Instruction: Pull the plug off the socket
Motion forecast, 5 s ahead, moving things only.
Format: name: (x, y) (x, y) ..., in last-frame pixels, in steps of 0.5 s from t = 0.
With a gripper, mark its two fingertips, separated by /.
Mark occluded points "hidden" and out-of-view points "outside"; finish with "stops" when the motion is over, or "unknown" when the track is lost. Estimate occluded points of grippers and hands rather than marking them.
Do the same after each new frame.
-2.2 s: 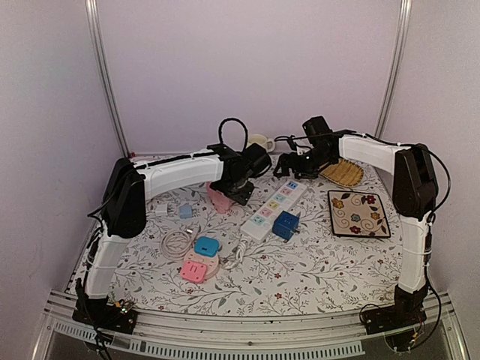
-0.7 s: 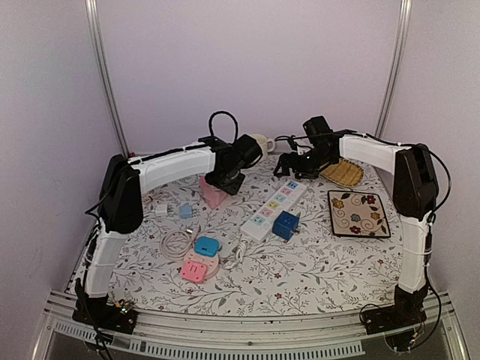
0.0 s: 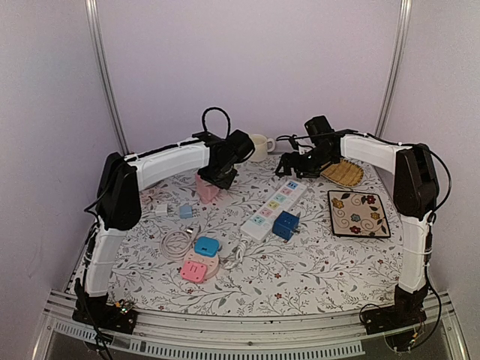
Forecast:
pink triangular socket: (210, 187) (207, 185) (210, 186) (213, 186) (222, 188) (233, 193) (241, 196) stops
pink cube adapter: (209, 190) (205, 188) (210, 189) (215, 189) (228, 191) (240, 194) (248, 197) stops
yellow cube adapter: hidden (223, 173) (226, 173) (229, 172) (240, 173) (249, 174) (256, 175) stops
small white plug: hidden hidden hidden hidden (227, 181) (239, 184) (247, 185) (247, 184) (246, 172) (219, 163) (194, 166)
robot's left gripper: (209, 177)/(216, 181) (202, 174)/(211, 178) (199, 170)/(206, 174) (202, 170)/(205, 172) (230, 177)/(233, 178) (245, 180)/(248, 180) (246, 181)/(249, 180) (246, 182)/(249, 180) (245, 173)/(247, 171) (228, 155)/(230, 153) (192, 162)/(196, 162)
robot's right gripper: (277, 173)/(298, 175) (278, 173)/(298, 175) (278, 173)/(299, 175) (279, 172)/(299, 175) (273, 173)/(293, 176) (258, 180)/(277, 182) (255, 185)/(275, 187) (256, 188)/(277, 189) (256, 188)/(277, 189) (257, 187)/(278, 187) (262, 168)/(283, 169)

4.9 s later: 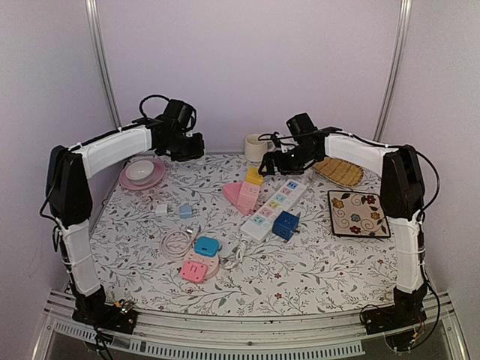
pink triangular socket: (239, 196) (239, 196) (239, 196) (239, 196) (239, 196) (239, 196) (239, 197) (238, 198) (238, 200) (239, 205) (241, 207)
pink cube adapter: (248, 195) (248, 195) (248, 195) (248, 195) (248, 195) (248, 196) (247, 197) (243, 199) (240, 201) (240, 204) (242, 205)
yellow cube adapter: (254, 177) (254, 177) (254, 177) (254, 177) (254, 177) hidden hidden hidden (253, 182) (254, 190) (257, 192)
small white plug: (197, 159) (188, 187) (190, 192) (196, 193) stops
robot's left gripper: (198, 155)/(201, 154) (185, 184)/(189, 184) (186, 185)/(192, 186) (186, 184)/(200, 185) (211, 177)/(227, 178) (239, 170)/(264, 172) (239, 186)/(264, 192) (234, 191)/(253, 197) (231, 194)/(246, 201) (229, 199)/(244, 206) (232, 195)/(247, 203)
robot's right gripper: (260, 172)/(282, 173) (263, 167)/(285, 168) (264, 157)/(285, 160) (262, 153)/(283, 157) (262, 167)/(284, 169) (272, 169)/(294, 172) (279, 168)/(300, 173) (278, 168)/(300, 173) (271, 168)/(292, 173) (249, 176)/(269, 182) (253, 182)/(272, 184)

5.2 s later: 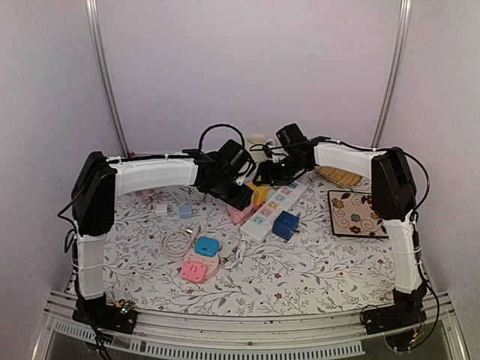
pink cube adapter: (242, 205) (241, 204) (242, 204) (243, 205) (243, 205) (242, 205) (243, 199) (237, 189) (198, 192) (169, 210) (151, 232)
robot's left gripper: (232, 195)/(247, 202) (233, 193)/(248, 199) (237, 192)/(251, 201) (237, 193)/(251, 202) (236, 193)/(251, 202) (236, 194)/(250, 204) (235, 187)/(249, 195) (233, 178)/(249, 187) (187, 178)/(202, 177) (151, 218)/(164, 209) (139, 232)/(151, 221)

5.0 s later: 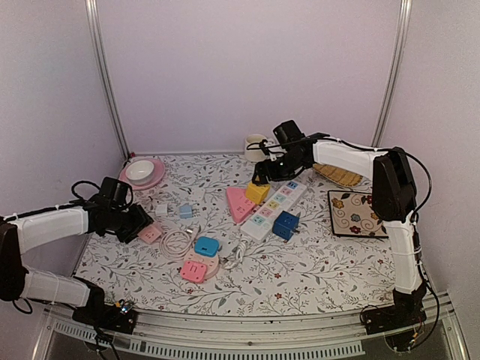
pink triangular socket: (241, 204) (241, 204) (241, 204) (241, 204) (241, 204) (240, 203) (236, 204) (228, 200) (224, 198) (224, 197) (221, 194)
pink cube adapter: (151, 232) (139, 238) (132, 242) stops
yellow cube adapter: (257, 192) (257, 192) (257, 192) (257, 192) (256, 193) (255, 192) (251, 194) (245, 191) (241, 190) stops
robot's left gripper: (139, 232)/(151, 221) (127, 236)/(145, 220) (119, 217)/(140, 201) (162, 185)/(184, 175) (202, 195)/(221, 186) (206, 197)/(225, 188) (208, 202)/(225, 192) (207, 203)/(221, 194) (214, 202)/(222, 194) (215, 198)/(219, 193) (212, 196)/(217, 191)
robot's right gripper: (253, 182)/(271, 179) (250, 181)/(272, 178) (250, 182)/(271, 177) (245, 185)/(267, 179) (247, 188)/(267, 180) (250, 193)/(266, 185) (247, 194)/(260, 188) (240, 192)/(254, 187) (238, 189)/(251, 184) stops

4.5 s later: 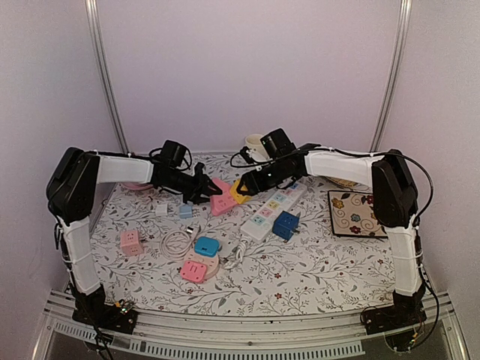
pink triangular socket: (223, 196) (221, 194) (224, 190) (227, 187) (217, 194) (219, 194) (226, 192) (227, 196) stops
yellow cube adapter: (241, 191) (239, 188) (241, 185) (245, 182) (257, 175) (278, 210) (292, 247) (293, 251) (297, 247) (306, 244) (314, 241)
robot's left gripper: (214, 198)/(219, 193) (211, 195)/(216, 190) (214, 190)/(219, 187) (218, 186)/(223, 183) (204, 195)/(210, 191) (212, 187)/(218, 184) (218, 189)/(224, 187) (211, 189)/(230, 182) (193, 179)/(214, 172) (174, 202)/(196, 198) (164, 227)/(185, 223)
robot's right gripper: (238, 191)/(251, 186) (238, 187)/(252, 182) (239, 185)/(253, 179) (245, 181)/(259, 177) (255, 175)/(274, 173) (277, 223)/(295, 223) (288, 247)/(306, 250) (283, 246)/(300, 250) (290, 243)/(309, 246) (289, 230)/(317, 232) (247, 217)/(276, 217)

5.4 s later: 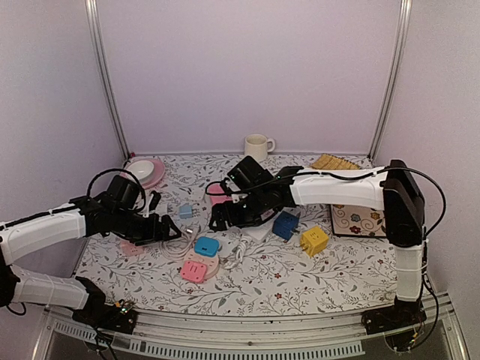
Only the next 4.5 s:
round pale pink corded socket: (200, 263) (200, 263) (200, 264) (199, 264) (198, 264) (195, 263) (204, 258) (207, 240) (198, 232) (197, 222)
bright blue square plug: (206, 246) (206, 247) (206, 247) (205, 248) (204, 248) (201, 247) (211, 242) (214, 223) (205, 214) (205, 204)
bright pink square plug: (193, 271) (193, 271) (193, 271) (191, 272) (188, 272) (183, 270) (191, 264) (192, 245) (181, 237) (181, 225)
robot's left gripper: (161, 239)/(181, 235) (166, 254)/(182, 252) (172, 259)/(186, 258) (175, 259)/(187, 259) (178, 257)/(191, 257) (177, 254)/(189, 255) (174, 232)/(190, 231) (176, 233)/(191, 225) (183, 227)/(191, 216) (185, 216)/(186, 212)
robot's right gripper: (211, 227)/(236, 224) (200, 241)/(220, 240) (198, 243)/(213, 243) (200, 248)/(214, 249) (202, 246)/(210, 247) (201, 247)/(204, 247) (212, 239)/(216, 239) (216, 221)/(219, 222) (209, 212)/(212, 213) (208, 202)/(210, 203)

